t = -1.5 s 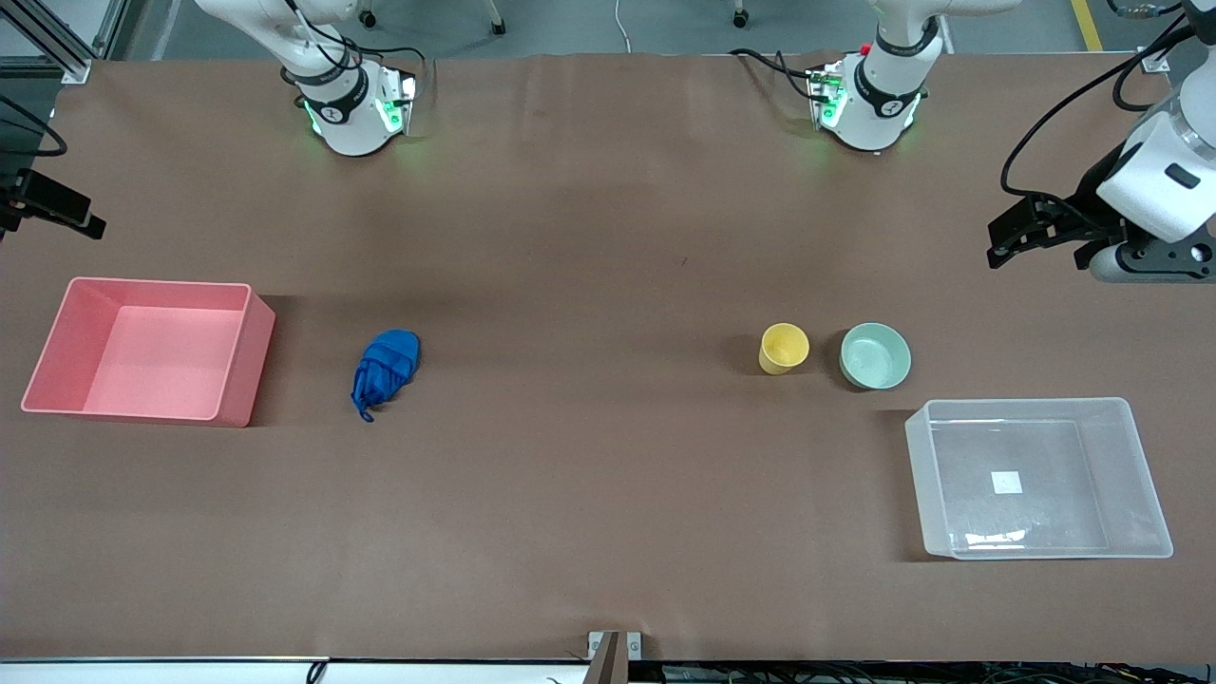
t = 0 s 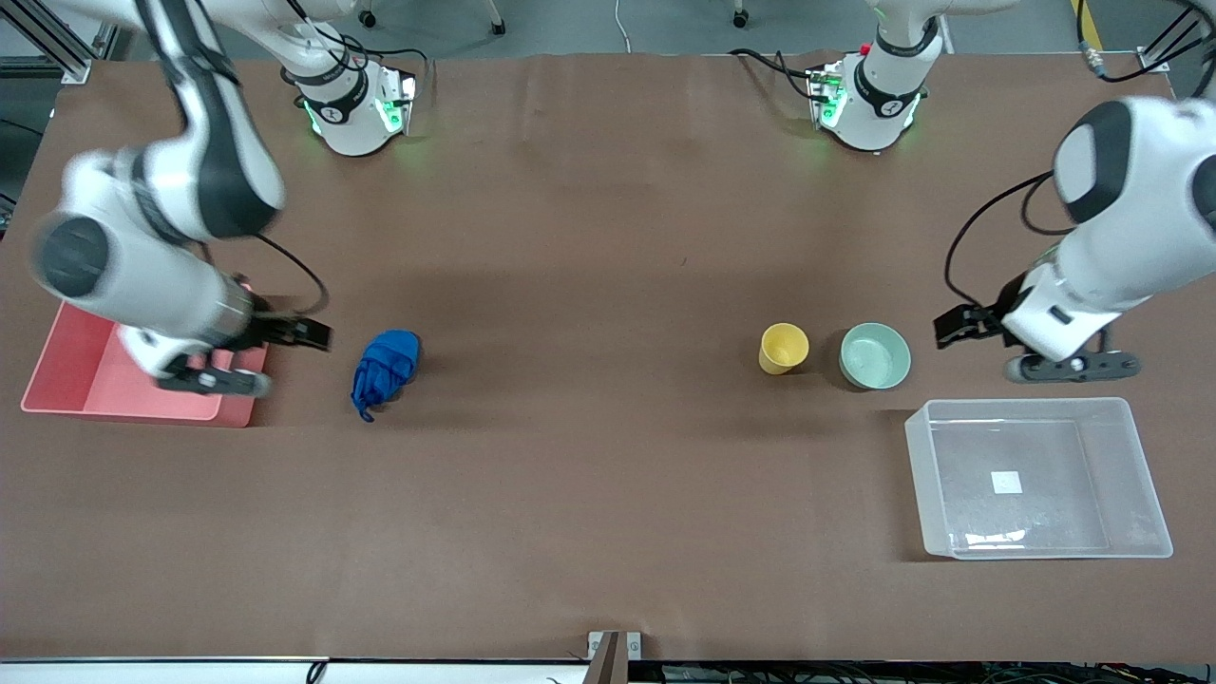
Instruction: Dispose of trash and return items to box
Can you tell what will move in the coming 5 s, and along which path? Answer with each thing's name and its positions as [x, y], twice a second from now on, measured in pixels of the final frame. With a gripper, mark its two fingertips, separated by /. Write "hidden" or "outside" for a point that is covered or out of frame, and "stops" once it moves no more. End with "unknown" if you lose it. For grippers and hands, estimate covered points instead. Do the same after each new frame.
blue crumpled cloth: [386, 369] [386, 369] [386, 369] [343, 359] [267, 341] [192, 324] [152, 325] [170, 341] [190, 354] stops
mint green bowl: [876, 355] [876, 355] [876, 355] [876, 359] [875, 367] [874, 374] [913, 392] [972, 441] [1004, 484] [988, 474] [980, 473]
robot's left gripper: [942, 342]/[1004, 340] [911, 349]/[963, 348] [890, 355]/[938, 356] [880, 366]/[916, 367] [888, 371]/[892, 371] [896, 376]/[900, 376] [947, 391]/[950, 391] [1028, 455]/[1030, 455] [1053, 491]/[1055, 491] [1026, 478]/[1031, 479] [1018, 480]/[1041, 484]
robot's right gripper: [264, 341]/[323, 343] [327, 372]/[380, 370] [351, 376]/[398, 373] [369, 377]/[386, 376] [350, 366]/[359, 366] [178, 330]/[189, 330] [119, 331]/[130, 331] [149, 344]/[157, 343] [145, 353]/[188, 348] [95, 327]/[157, 322] [82, 285]/[150, 294]

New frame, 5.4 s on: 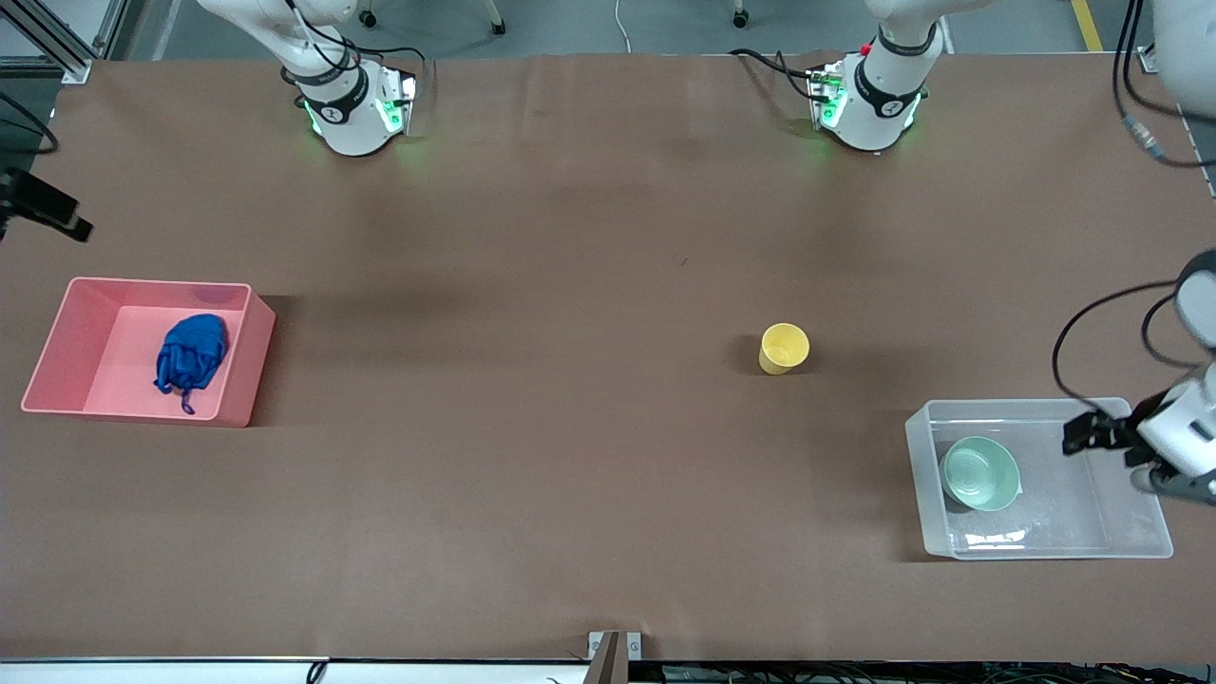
yellow cup: [783, 348] [783, 348] [783, 348] [782, 348] [777, 348] [770, 348] [820, 379] [943, 420] [973, 435] [993, 449] [993, 458]
robot's left gripper: [1065, 451]/[1121, 461] [963, 363]/[1027, 375] [844, 336]/[899, 346] [783, 330]/[829, 341] [786, 339]/[808, 345] [791, 352]/[793, 353] [835, 381]/[837, 381] [964, 424]/[966, 425] [1052, 458]/[1054, 459] [1024, 456]/[1025, 457] [1017, 468]/[1019, 469]

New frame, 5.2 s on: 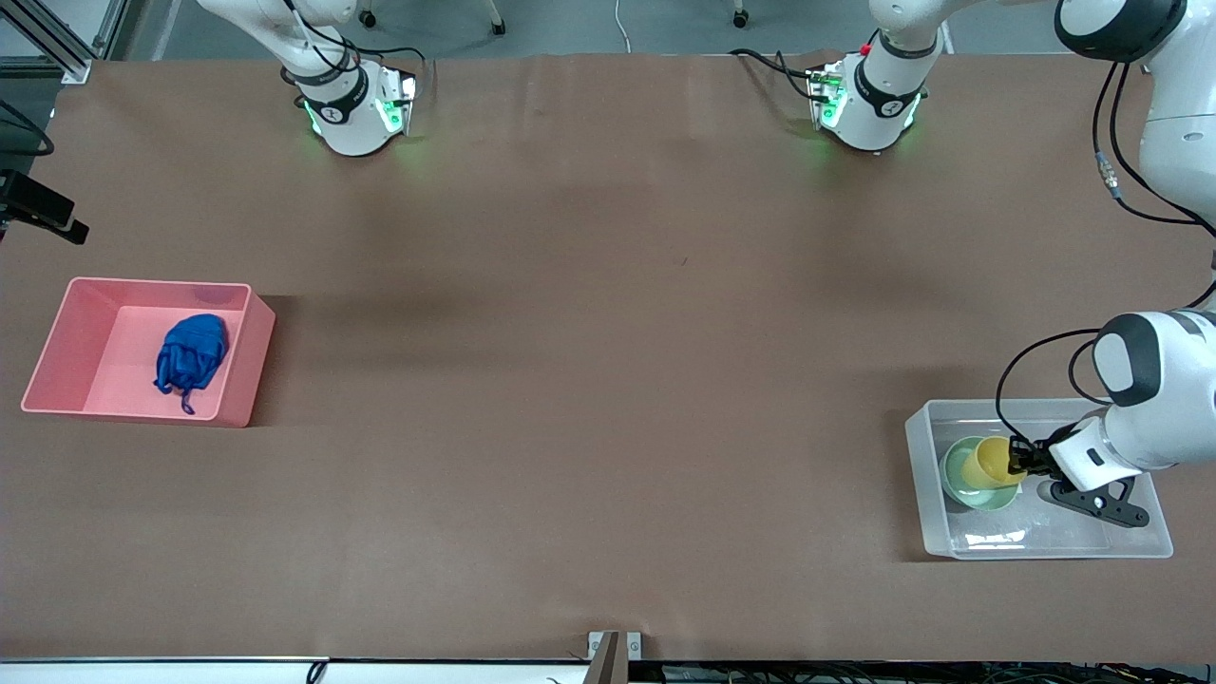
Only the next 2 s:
robot's left gripper: [1013, 469]/[1018, 471] [1046, 476]/[1089, 489] [1033, 414]/[1108, 431] [1030, 344]/[1109, 358] [1046, 310]/[1131, 326]

